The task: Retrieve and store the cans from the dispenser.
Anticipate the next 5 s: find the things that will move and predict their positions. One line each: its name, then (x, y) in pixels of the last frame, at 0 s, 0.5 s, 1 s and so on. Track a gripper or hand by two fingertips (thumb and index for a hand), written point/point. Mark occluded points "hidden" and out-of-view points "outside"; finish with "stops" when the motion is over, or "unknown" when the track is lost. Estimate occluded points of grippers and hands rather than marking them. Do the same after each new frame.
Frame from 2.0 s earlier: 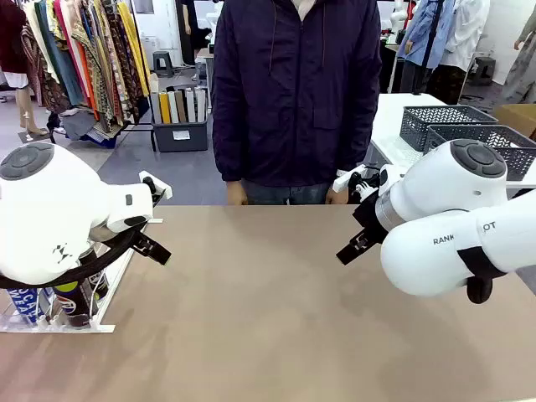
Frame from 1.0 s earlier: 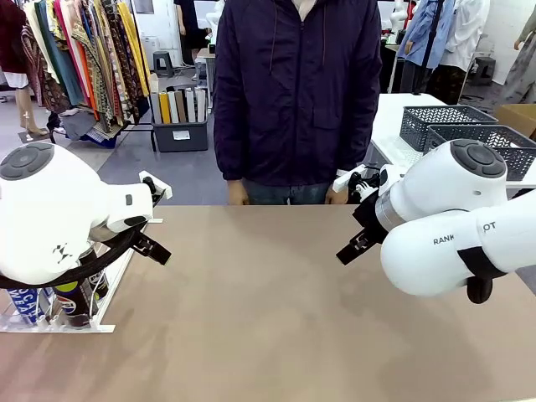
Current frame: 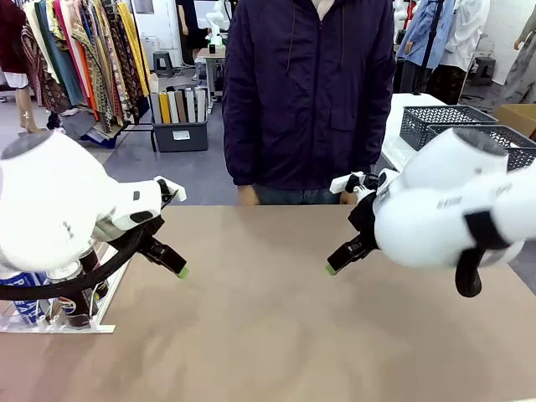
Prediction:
gray plastic basket: (482, 153) (482, 153) (485, 160) (490, 172) (494, 184) (464, 213) (425, 246) (417, 253) stops
hand on the left: (258, 205)/(252, 216) (288, 206)/(283, 214) (330, 196)/(329, 205) (379, 180)/(384, 192) (429, 163)/(439, 179) (404, 170)/(409, 191) (361, 182)/(356, 209) (307, 194)/(300, 208) (240, 207)/(234, 218) (222, 212)/(217, 223) (216, 216)/(211, 226)
hand on the right: (341, 203)/(346, 213) (359, 201)/(366, 206) (387, 188)/(391, 193) (421, 168)/(419, 177) (455, 147)/(447, 160) (445, 158)/(437, 171) (422, 178)/(418, 189) (349, 195)/(354, 201) (323, 206)/(329, 216) (318, 209)/(324, 219) (319, 210)/(325, 220)
robot's left gripper: (181, 273)/(155, 256) (134, 211)/(110, 223) outside outside outside outside (6, 251)/outside (21, 269)/outside (38, 282)/outside (41, 277)/outside (40, 279)/outside
robot's right gripper: (363, 257)/(334, 271) (403, 206)/(381, 185) outside outside outside stops

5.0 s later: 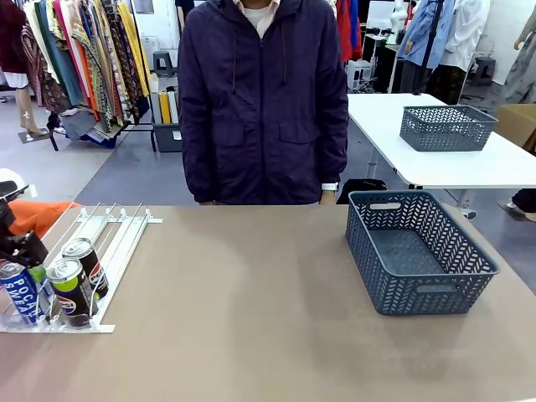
blue Pocari Sweat can: (24, 291) (23, 291) (15, 262) (22, 237) (51, 219) (80, 202) (237, 224) (261, 267) (263, 274) stops
blue Pocari Sweat can: (28, 272) (28, 272) (26, 279) (23, 285) (18, 289) (14, 293) stops
hand on the left: (216, 216)/(211, 226) (225, 209)/(219, 220) (253, 209)/(247, 220) (266, 210)/(260, 221) (259, 211)/(253, 222) (252, 212)/(247, 223) outside outside outside outside (283, 192)/(281, 200)
hand on the right: (319, 210)/(325, 220) (322, 206)/(327, 215) (342, 207)/(347, 217) (353, 208)/(358, 218) (350, 208)/(355, 218) (348, 208)/(353, 219) (347, 209)/(352, 219) (349, 209)/(354, 219) (349, 209)/(354, 219) (347, 207)/(352, 217) (345, 206)/(351, 216)
robot's left gripper: (40, 279)/outside (34, 281)/(6, 284) (33, 273)/(4, 275) (3, 196)/outside (2, 191)/outside (41, 194)/(12, 191) (239, 216)/(218, 209) (280, 272)/(261, 260) (274, 273)/(255, 260) (285, 261)/(253, 242) (239, 191)/(206, 181)

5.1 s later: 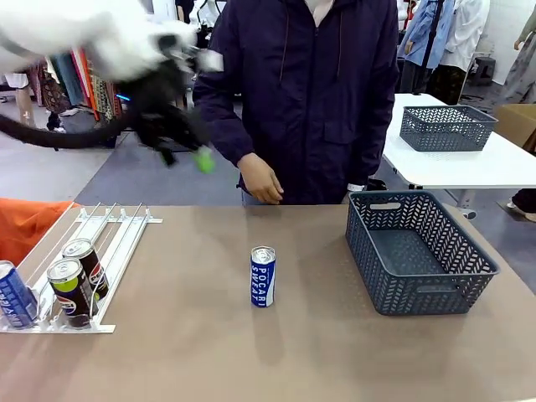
blue Pocari Sweat can: (263, 277) (263, 277) (356, 214) (405, 227) stops
hand on the left: (283, 192)/(281, 200) (282, 258)/(245, 280) (360, 195)/(358, 221) (415, 207)/(421, 221) (401, 195)/(398, 207) (287, 179)/(281, 189) (218, 212)/(212, 223) outside outside outside (238, 214)/(232, 224)
hand on the right: (345, 205)/(351, 215) (346, 200)/(352, 209) outside outside outside (328, 206)/(334, 216) (319, 207)/(325, 217) (324, 213)/(329, 223) (326, 212)/(331, 222) (327, 210)/(333, 220) (328, 207)/(334, 217)
robot's left gripper: (208, 171)/(177, 167) (10, 139)/outside outside outside outside outside outside outside (19, 263)/outside (30, 280)/outside (28, 282)/outside

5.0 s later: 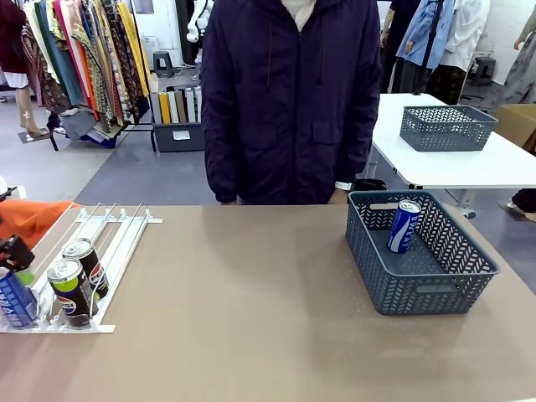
blue Pocari Sweat can: (13, 294) (12, 292) (10, 286) (5, 265) (1, 245) (21, 233) (130, 201) (248, 247) (263, 280) stops
hand on the left: (238, 214)/(232, 224) (248, 214)/(242, 224) (256, 213)/(250, 224) (254, 213)/(248, 224) (252, 212)/(247, 223) (253, 212)/(247, 223) (253, 212)/(247, 223) outside outside outside outside
hand on the right: (328, 207)/(334, 217) (341, 208)/(346, 218) (351, 209)/(356, 219) (350, 209)/(355, 219) (349, 209)/(354, 219) (349, 209)/(354, 219) (349, 209)/(354, 219) (348, 209)/(353, 219) (346, 209)/(351, 219) stops
robot's left gripper: (28, 282)/outside (20, 285)/outside (15, 274)/outside outside outside outside (152, 184)/(125, 179) (269, 253)/(247, 242) (274, 279)/(254, 268) (278, 277)/(253, 263) (269, 224)/(233, 210)

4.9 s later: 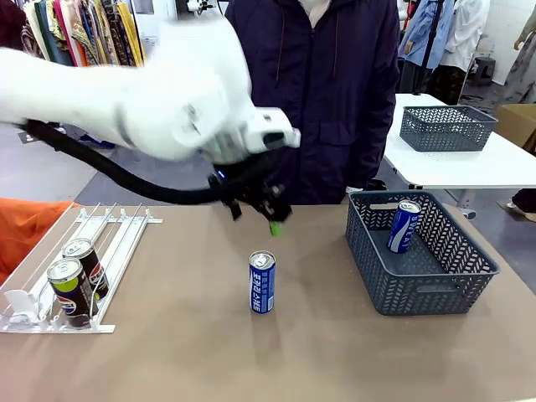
blue Pocari Sweat can: (262, 282) (262, 282) (265, 281) (345, 223) (375, 214) (374, 224) stops
hand on the left: outside (277, 209)/(271, 217) (276, 252)/(265, 271) (354, 201)/(348, 220) (387, 200)/(382, 216) (351, 213)/(345, 226) (289, 213)/(283, 225) (227, 212)/(221, 223) (244, 202)/(239, 213) (281, 191)/(277, 200) (331, 184)/(333, 204)
hand on the right: (343, 209)/(349, 219) (345, 205)/(351, 215) (346, 200)/(352, 210) outside outside outside outside (317, 206)/(324, 215) (329, 200)/(336, 208) (343, 193)/(351, 199) (392, 188)/(403, 191)
robot's left gripper: (279, 239)/(243, 223) (141, 172)/(111, 175) (21, 183)/(14, 215) (28, 180)/(20, 211) (26, 180)/(17, 211) (26, 181)/(17, 212) (52, 214)/(7, 226) (46, 233)/outside (67, 249)/(14, 249) (85, 278)/(38, 280) (94, 281)/(48, 283)

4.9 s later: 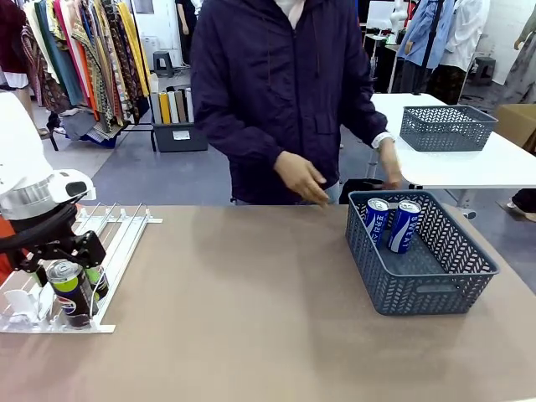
gray plastic basket: (417, 253) (419, 252) (473, 202) (482, 164) (483, 154) stops
blue Pocari Sweat can: (404, 227) (404, 226) (453, 186) (462, 156) (462, 149) stops
blue Pocari Sweat can: (374, 224) (374, 224) (437, 192) (468, 163) (476, 154) stops
black and lime Pepsi can: (73, 292) (73, 292) (71, 292) (47, 247) (32, 206) (99, 204) (186, 210) (243, 220) (257, 235) (269, 246) (271, 256)
black and lime Pepsi can: (86, 271) (86, 271) (86, 271) (82, 278) (74, 292) stops
hand on the left: (325, 181)/(327, 199) (356, 196)/(355, 221) (425, 173)/(433, 191) (466, 154)/(475, 165) (446, 157)/(442, 169) outside outside outside outside outside (348, 192)/(345, 201)
hand on the right: (385, 186)/(394, 189) (418, 198)/(437, 197) (441, 161)/(462, 158) (437, 135)/(449, 134) (431, 135)/(422, 145) (395, 160)/(388, 170) (351, 189)/(352, 198) (326, 205)/(333, 212) (332, 203)/(338, 207) (338, 201)/(344, 203) (361, 162)/(371, 163)
robot's left gripper: (93, 281)/(47, 282) (92, 284)/(53, 286) (87, 286)/(56, 287) (65, 248)/(33, 246) (35, 188)/(2, 183) (45, 202)/(13, 196) (146, 186)/(122, 180) (270, 229)/(249, 220) (277, 237)/(256, 228) (280, 246)/(260, 236) (287, 242)/(257, 228)

